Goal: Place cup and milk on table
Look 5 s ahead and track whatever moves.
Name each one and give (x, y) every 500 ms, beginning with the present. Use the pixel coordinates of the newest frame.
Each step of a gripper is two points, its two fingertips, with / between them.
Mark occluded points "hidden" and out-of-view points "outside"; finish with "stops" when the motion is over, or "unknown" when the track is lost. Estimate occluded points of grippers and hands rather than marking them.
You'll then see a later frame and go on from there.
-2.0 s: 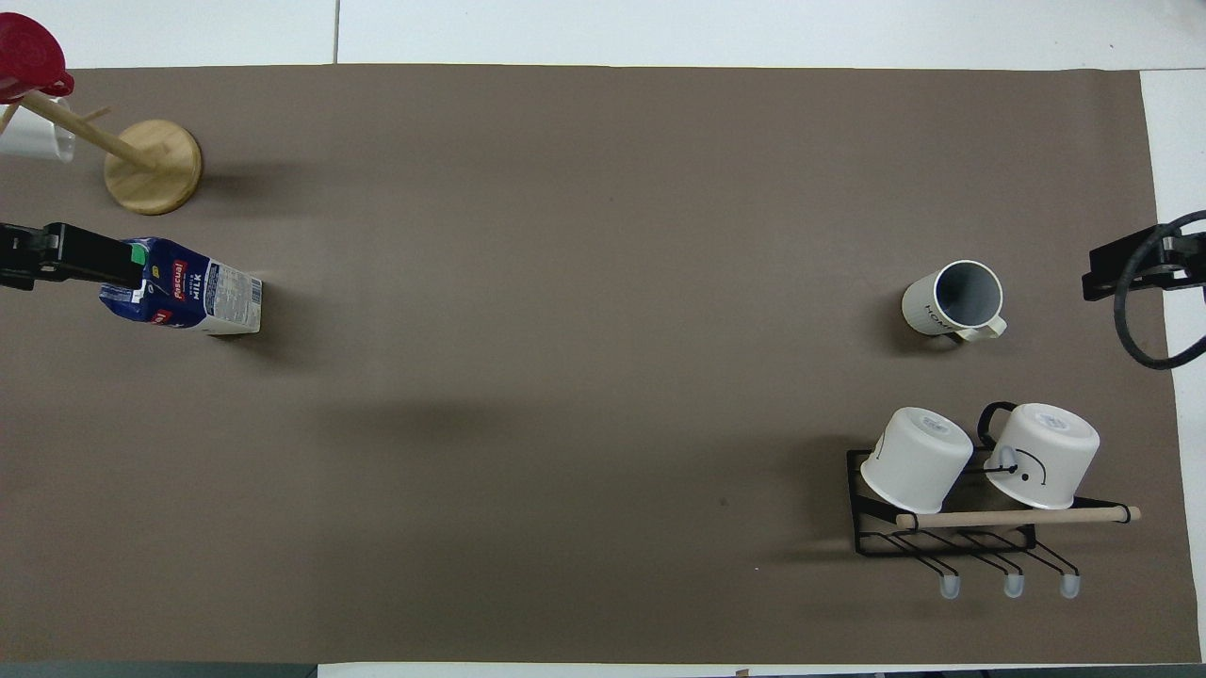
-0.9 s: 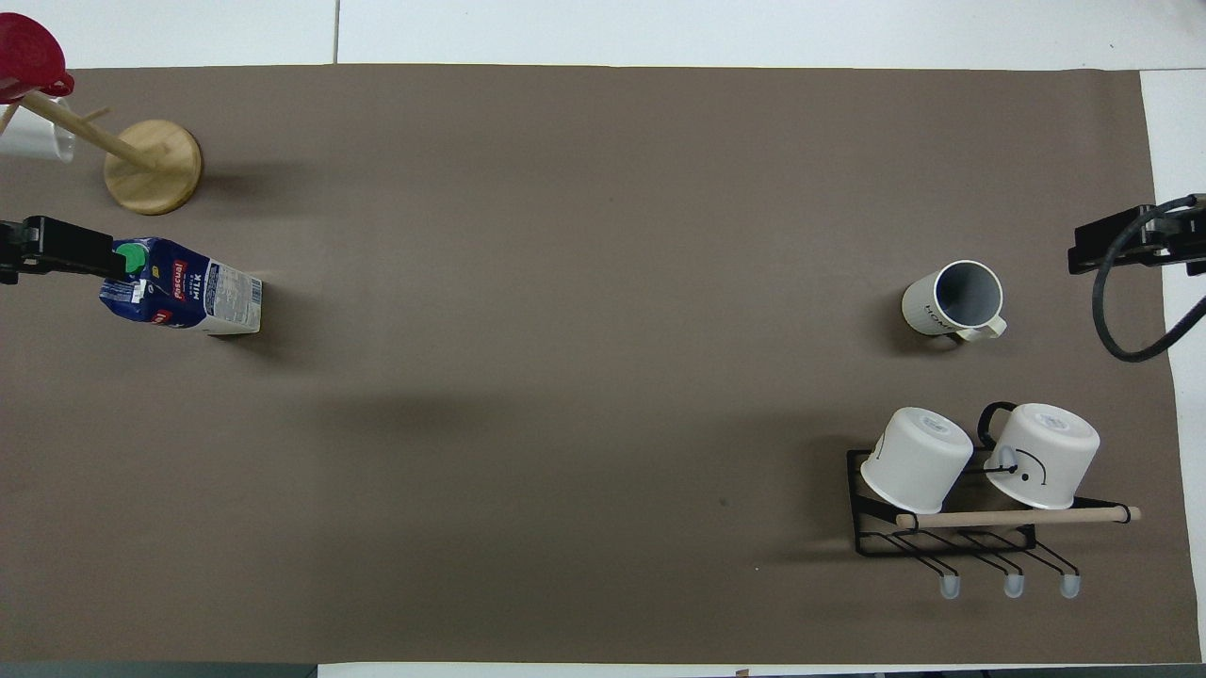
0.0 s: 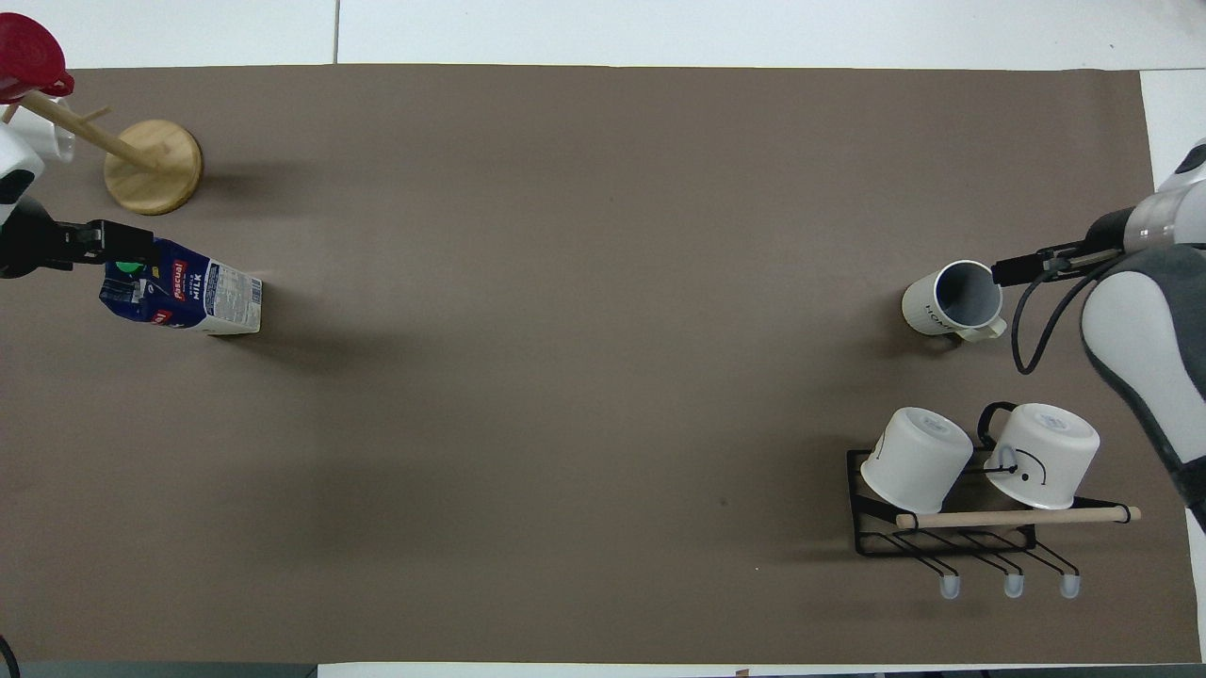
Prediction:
blue milk carton: (183, 288) (183, 288) (183, 288) (184, 284) (175, 277) (136, 264) (132, 265) (164, 257) (243, 259) (363, 266) (504, 273)
white cup with grey interior: (953, 301) (953, 301) (953, 301) (952, 299) (933, 267) (779, 266) (694, 272) (662, 284) stops
robot's left gripper: (148, 253)/(64, 258) (176, 263)/(97, 267) (182, 263)/(104, 268) (166, 262)/(126, 265) (155, 257)/(119, 259) (111, 243)/(71, 245) (107, 243)/(67, 246) (127, 236)/(87, 238) (225, 231)/(186, 236) (373, 243)/(336, 251) (527, 259)/(492, 270)
robot's right gripper: (1074, 257)/(1000, 271) (1027, 278)/(961, 293) (1010, 284)/(956, 297) (984, 284)/(964, 289) (977, 257)/(974, 258) (820, 261)/(816, 261) (730, 269)/(726, 269) (694, 283)/(691, 283) (692, 282)/(688, 282) (756, 254)/(707, 249) (946, 251)/(857, 245)

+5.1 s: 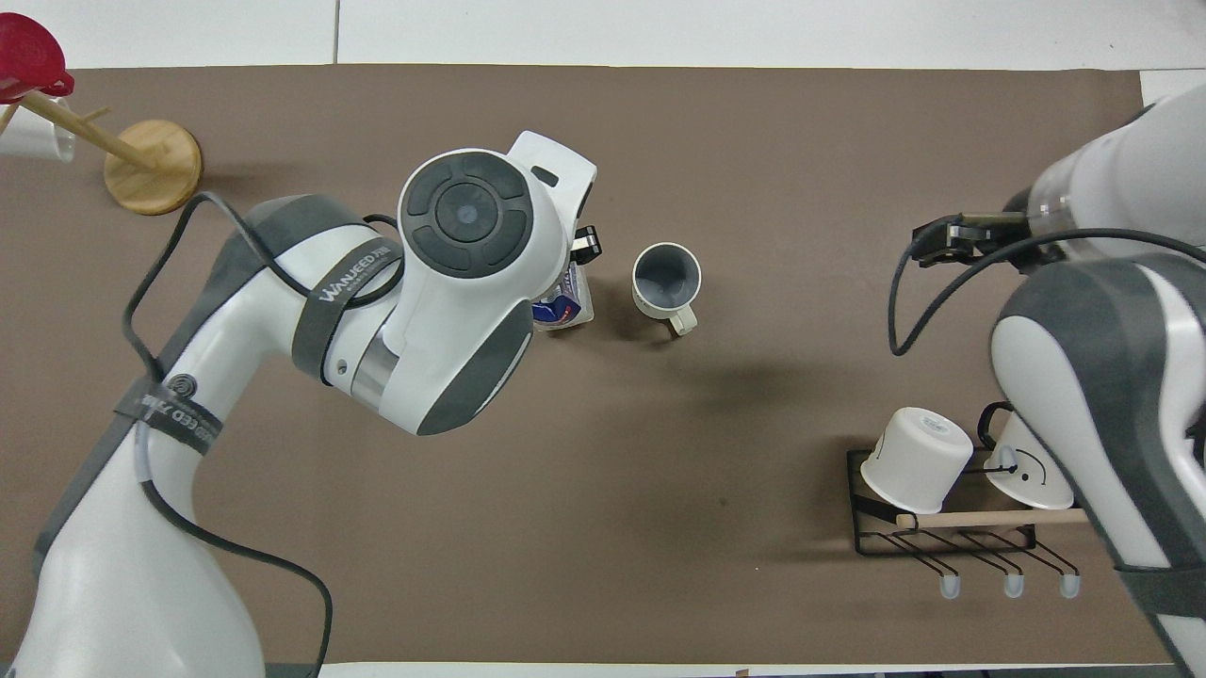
blue milk carton: (545, 275) (573, 269) stops
robot's left gripper: (552, 259)/(518, 271) (581, 255)/(547, 265) (585, 250)/(551, 260) (592, 249)/(548, 263) (612, 232)/(534, 257) (527, 221)/(440, 244) (334, 227)/(240, 238) (161, 234)/(57, 238) (96, 253)/outside (85, 260)/outside (87, 267)/outside
robot's right gripper: (1007, 260)/(915, 255) (1166, 300)/(1064, 290) outside/(1111, 302) outside/(1092, 302) (1185, 298)/(1077, 292) (1197, 294)/(1085, 290) stops

